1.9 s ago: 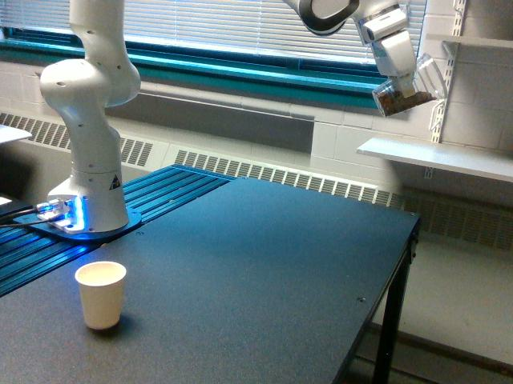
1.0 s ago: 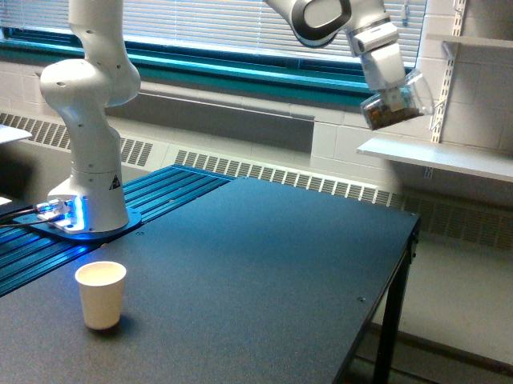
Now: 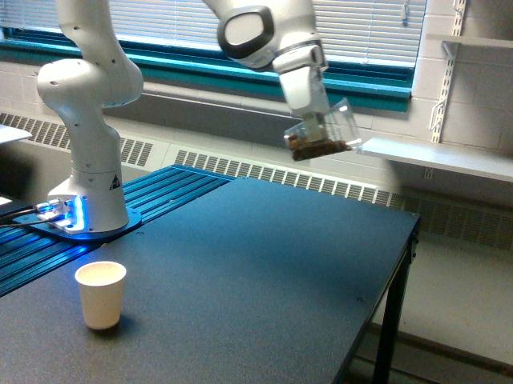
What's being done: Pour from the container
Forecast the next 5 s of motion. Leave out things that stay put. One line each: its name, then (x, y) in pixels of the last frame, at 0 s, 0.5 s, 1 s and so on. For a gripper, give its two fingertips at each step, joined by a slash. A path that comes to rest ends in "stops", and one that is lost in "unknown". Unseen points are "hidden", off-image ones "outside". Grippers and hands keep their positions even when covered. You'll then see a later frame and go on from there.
clear plastic cup: (323, 133) (278, 139) (223, 166) (191, 184) (159, 196) (137, 202) (121, 208) (100, 217) (98, 229) (91, 234) (98, 237)
brown almonds: (315, 149) (269, 154) (216, 179) (184, 195) (154, 206) (133, 211) (116, 214) (95, 221) (93, 230) (87, 236) (93, 241)
gripper: (323, 137)/(324, 137) (278, 143)/(280, 143) (221, 168)/(224, 168) (188, 185)/(192, 185) (153, 198)/(157, 198) (128, 202)/(132, 202) (115, 206)/(120, 206) (94, 213)/(99, 213) (91, 222)/(96, 222) (85, 228)/(90, 228) (86, 232)/(91, 231)

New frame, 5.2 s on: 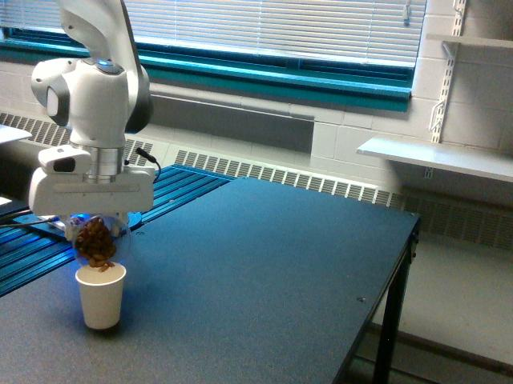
clear plastic cup: (100, 238) (108, 240) (108, 241) (105, 242) (104, 241) (105, 241) (109, 239) (112, 238) stops
white paper cup: (101, 294) (108, 293) (110, 294) (111, 292) (113, 294) (115, 296) (116, 295) stops
brown almonds: (95, 243) (104, 246) (104, 246) (100, 247) (99, 247) (99, 247) (104, 248) (108, 248) (109, 252) (111, 256) (111, 259)
gripper: (90, 233)/(95, 233) (99, 234)/(103, 233) (99, 234)/(104, 234) (95, 236)/(100, 235) (94, 235)/(98, 234) (95, 234)/(100, 233) (102, 233)/(106, 232) stops

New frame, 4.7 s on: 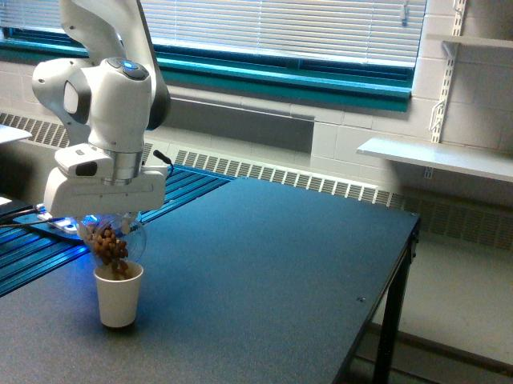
brown almonds: (111, 257) (111, 261) (112, 265) (113, 270) (115, 276) (117, 282) (120, 286) (121, 289) (123, 291) stops

